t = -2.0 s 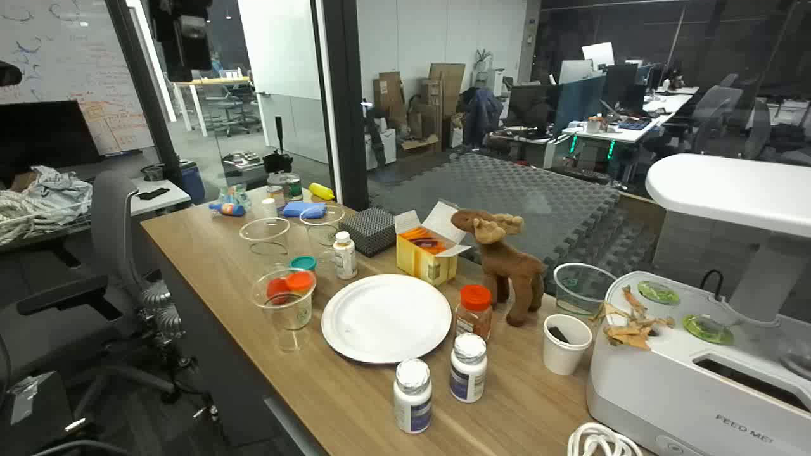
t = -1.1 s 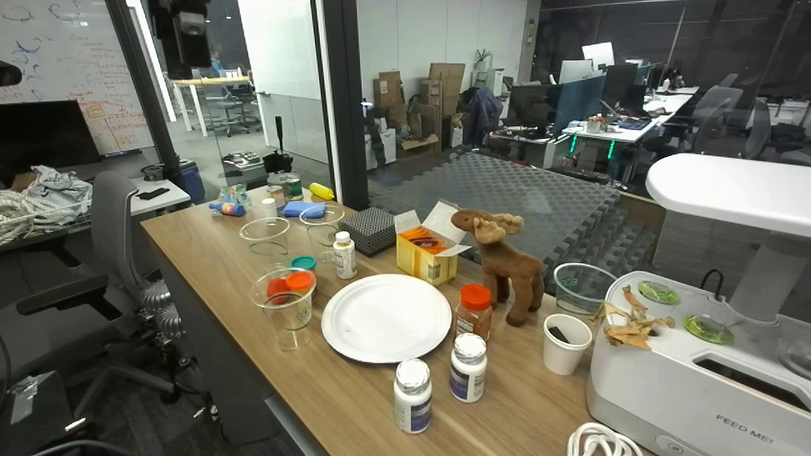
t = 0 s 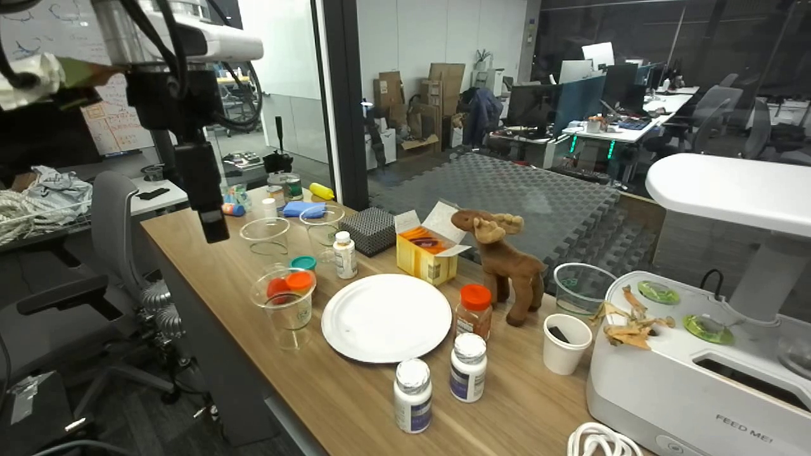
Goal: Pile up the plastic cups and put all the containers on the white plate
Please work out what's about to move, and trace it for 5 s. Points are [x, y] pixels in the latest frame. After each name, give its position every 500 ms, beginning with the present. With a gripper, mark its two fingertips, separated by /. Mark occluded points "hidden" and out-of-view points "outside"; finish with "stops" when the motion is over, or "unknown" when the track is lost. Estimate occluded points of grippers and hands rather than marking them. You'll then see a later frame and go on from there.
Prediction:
clear plastic cup: [286, 308] [286, 308] [286, 308] [286, 309] [286, 310] [285, 306] [290, 238] [293, 178] [301, 179] [307, 187] [310, 200]
gripper: [217, 238]/[212, 214] [255, 283]/[247, 252] [276, 323]/[266, 287] [293, 327]/[283, 295] [293, 324]/[290, 314] [290, 315]/[289, 312] [293, 246]/[293, 243] [300, 165]/[298, 164] [306, 180]/[305, 179] [315, 185]/[314, 184] [316, 197]/[315, 196]

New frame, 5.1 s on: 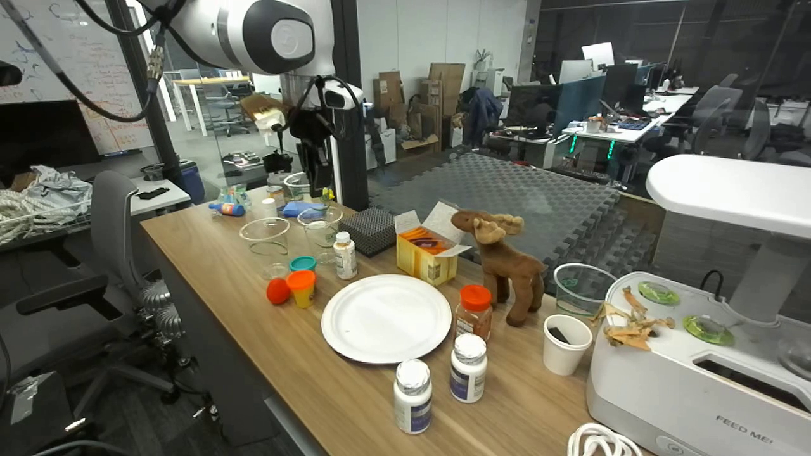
clear plastic cup: [310, 201] [324, 232] stops
clear plastic cup: [269, 247] [269, 247] [269, 247] [269, 247] [269, 247] [267, 248] [266, 248] [265, 248] [258, 249] [242, 237] [257, 208]
gripper: [317, 198]/[316, 197] [325, 202]/[320, 196] [331, 196]/[318, 179] [301, 185]/[286, 168] [254, 222]/[239, 203] [262, 240]/[243, 225] [274, 254]/[253, 239] [275, 249]/[265, 242] [266, 240]/[265, 239] [243, 233]/[242, 232] [253, 189]/[252, 188]

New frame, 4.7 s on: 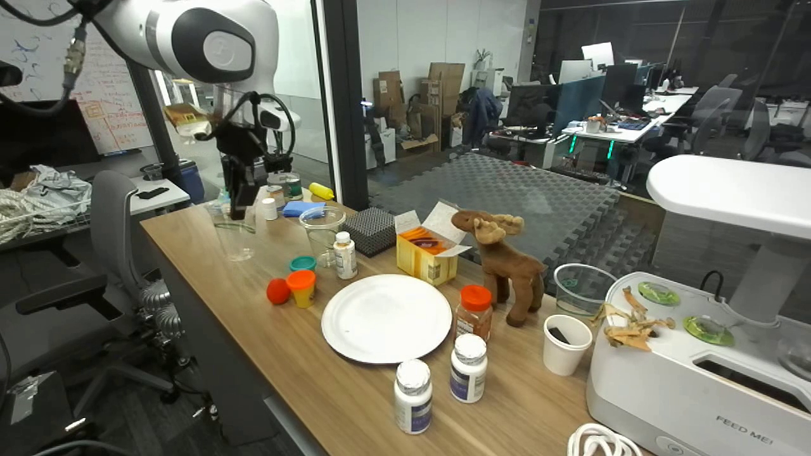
clear plastic cup: [233, 228] [269, 198] [297, 184] [310, 188] [315, 196] [319, 211] [321, 231] stops
gripper: [237, 220]/[236, 218] [266, 182]/[266, 181] [299, 178]/[299, 177] [309, 185]/[309, 184] [315, 186]/[315, 185] [318, 189]/[315, 180] [321, 183]/[315, 160] [329, 162]/[320, 137] [330, 179]/[322, 154] [311, 223]/[303, 199] [317, 250]/[309, 227]

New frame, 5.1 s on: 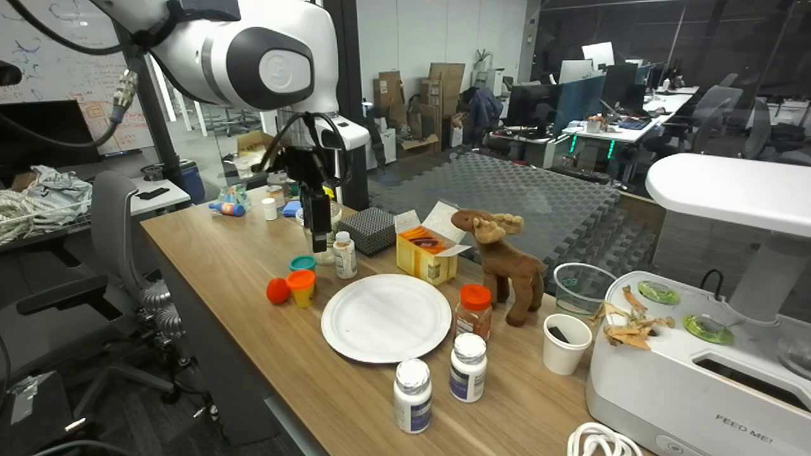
small white pill bottle: [345, 256] [345, 256] [345, 256] [345, 256] [345, 256] [345, 256] [345, 255] [347, 253] [355, 245] [365, 243] [380, 272]
gripper: [319, 251]/[310, 228] [326, 251]/[316, 231] [336, 254]/[327, 234] [344, 256]/[342, 234] [343, 249]/[350, 226] [339, 251]/[353, 229] [339, 250]/[353, 230] [345, 245]/[351, 238] [353, 239]/[358, 232] [365, 225]/[370, 219] [374, 265]/[377, 258]

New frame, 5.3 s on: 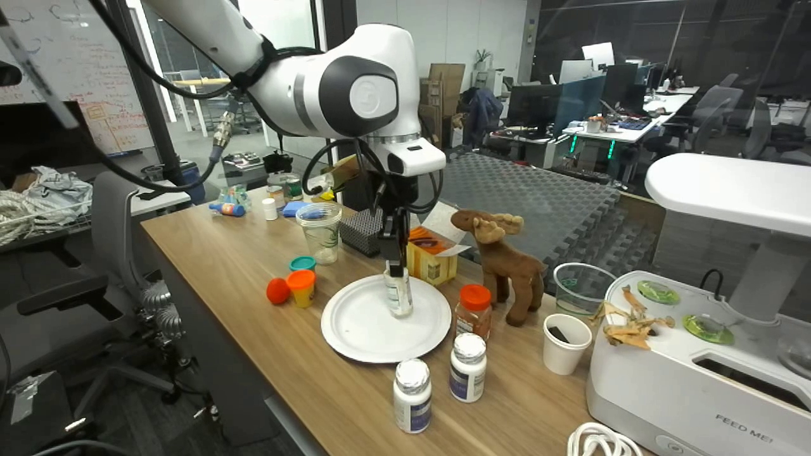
small white pill bottle: [398, 290] [413, 291] stops
gripper: [397, 276]/[400, 267] [413, 279]/[417, 269] [413, 278]/[419, 268] [410, 281]/[422, 259] [379, 237]/[387, 212] [304, 239]/[305, 218] [277, 275]/[289, 250] [271, 283]/[288, 257] [269, 284]/[293, 258] [284, 292]/[318, 267] [292, 297]/[329, 274]

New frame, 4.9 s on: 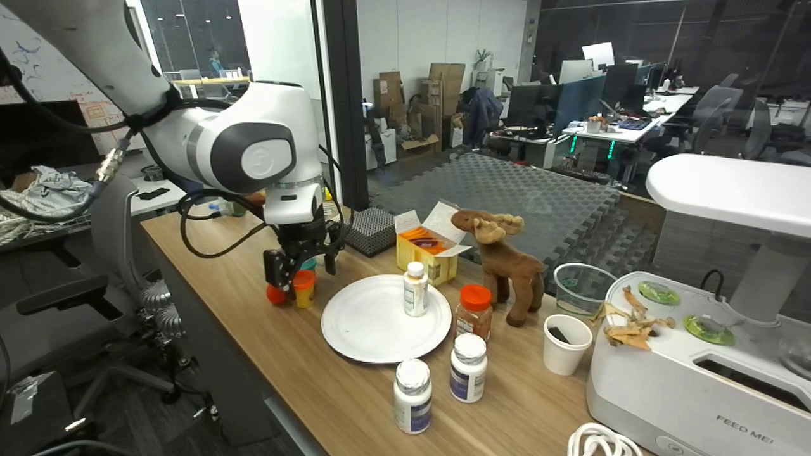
yellow tub with orange lid: [303, 289] [305, 287] [308, 286] [312, 284] [330, 272] [363, 286] [385, 282] [393, 283] [399, 284] stops
gripper: [292, 297]/[330, 274] [290, 292]/[327, 269] [289, 290]/[315, 273] [297, 288]/[318, 274] [314, 274]/[335, 260] [351, 290]/[368, 276] [373, 286]/[388, 273] [380, 287]/[396, 274] [389, 288]/[404, 274] [382, 286]/[405, 264] [360, 271]/[384, 246]

